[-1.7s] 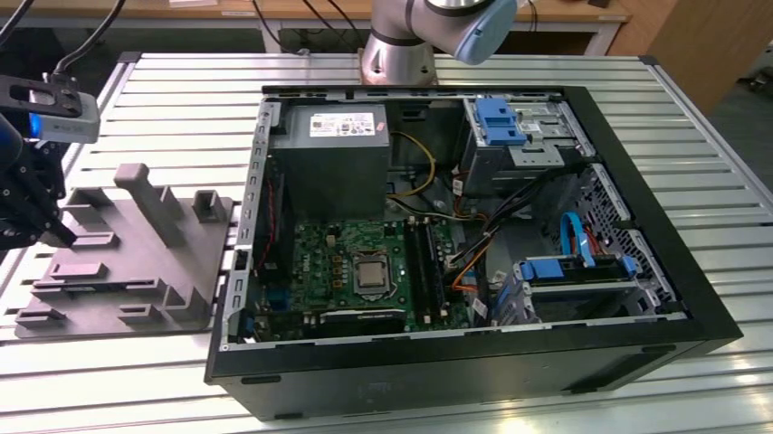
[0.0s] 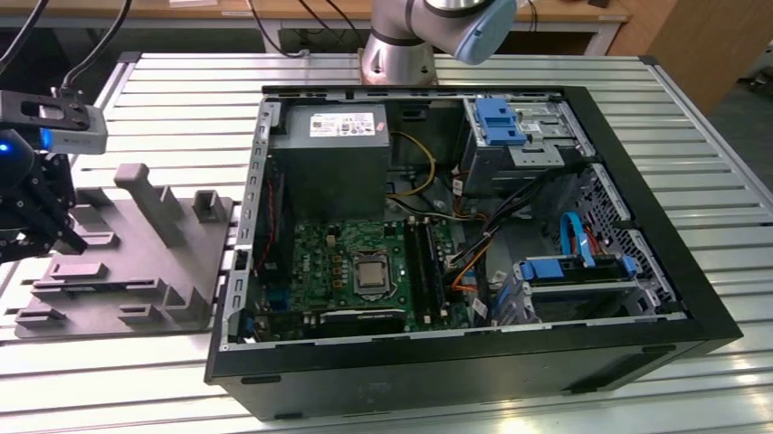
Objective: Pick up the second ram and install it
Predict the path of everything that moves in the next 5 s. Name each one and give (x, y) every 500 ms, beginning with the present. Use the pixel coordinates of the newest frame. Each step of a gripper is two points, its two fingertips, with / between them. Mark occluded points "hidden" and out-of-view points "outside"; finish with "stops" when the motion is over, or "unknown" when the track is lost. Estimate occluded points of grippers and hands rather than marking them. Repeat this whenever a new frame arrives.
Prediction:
gripper: (80, 256)/(80, 256) (81, 258)/(81, 258) (82, 260)/(81, 261) (82, 263)/(82, 263) (85, 266)/(85, 266) (87, 269)/(87, 269) (89, 272)/(89, 272) (89, 276)/(89, 276) (91, 280)/(91, 280) stops

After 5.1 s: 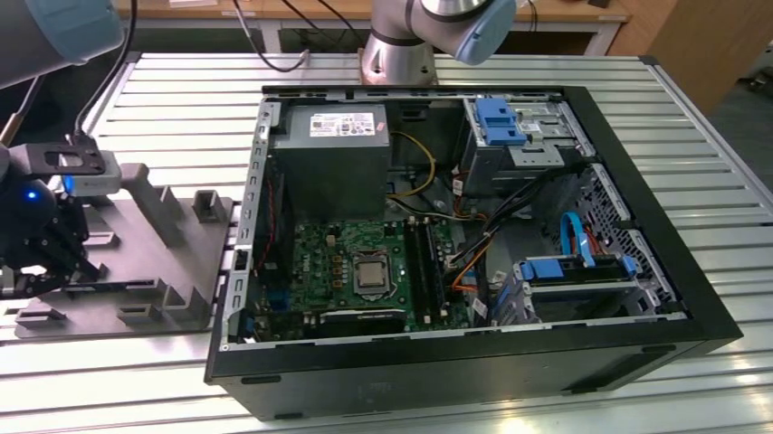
gripper: (95, 284)/(95, 284) (96, 285)/(96, 285) (94, 286)/(94, 286) (93, 287)/(93, 287) (92, 287)/(92, 287) (90, 287)/(90, 288) (90, 287)/(90, 288) (93, 280)/(87, 296) stops

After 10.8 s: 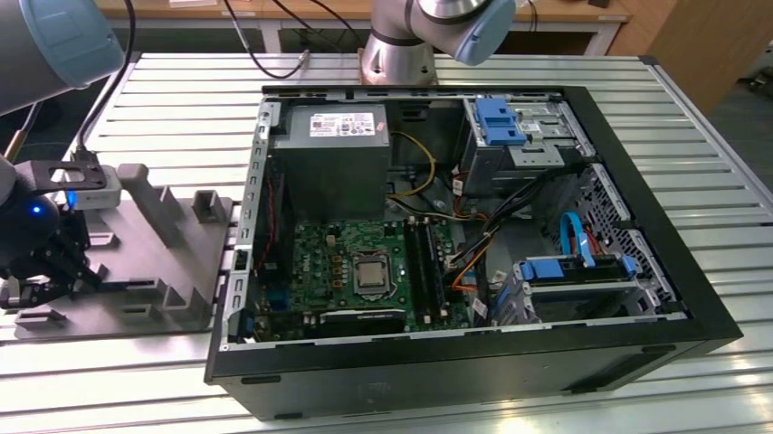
gripper: (96, 290)/(96, 291) (96, 290)/(96, 291) (96, 290)/(96, 291) (97, 290)/(96, 291) (96, 290)/(96, 291) (96, 289)/(96, 290) (96, 289)/(96, 290) (95, 289)/(95, 290) (93, 286)/(92, 288) (89, 283)/(88, 284) (84, 280)/(84, 281)

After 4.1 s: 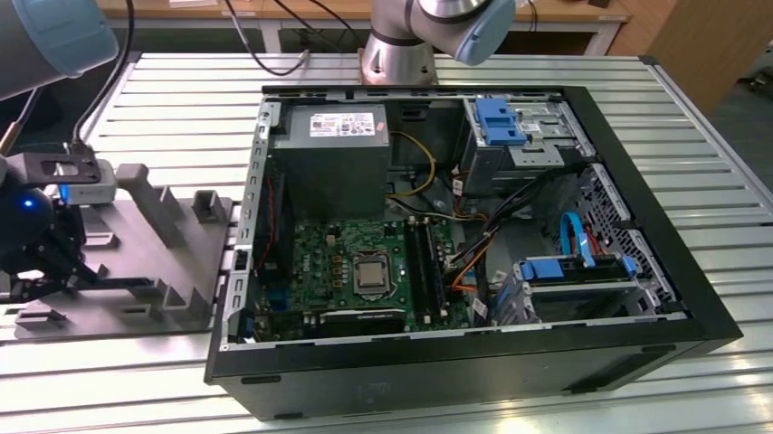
dark RAM stick: (91, 285) (86, 281) (81, 278) (76, 273) (70, 268) (64, 262) (58, 255) (51, 248) (44, 242) (36, 235) (28, 228)
gripper: (92, 286)/(92, 287) (88, 283)/(87, 284) (83, 279)/(83, 280) (79, 274)/(78, 276) (73, 270)/(72, 271) (67, 264)/(66, 265) (60, 258)/(59, 259) (52, 251)/(52, 252) (45, 245)/(45, 246) (38, 238)/(37, 239) (30, 231)/(29, 232)

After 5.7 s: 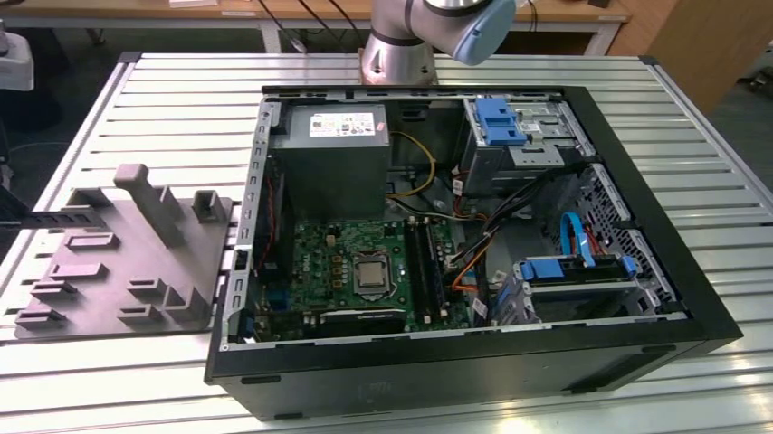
dark RAM stick: (19, 219) (13, 213) (6, 206) (4, 199) (2, 193) (0, 186) (0, 182) stops
gripper: (20, 223)/(20, 224) (13, 216)/(12, 218) (6, 210)/(5, 211) outside outside outside outside outside outside outside outside

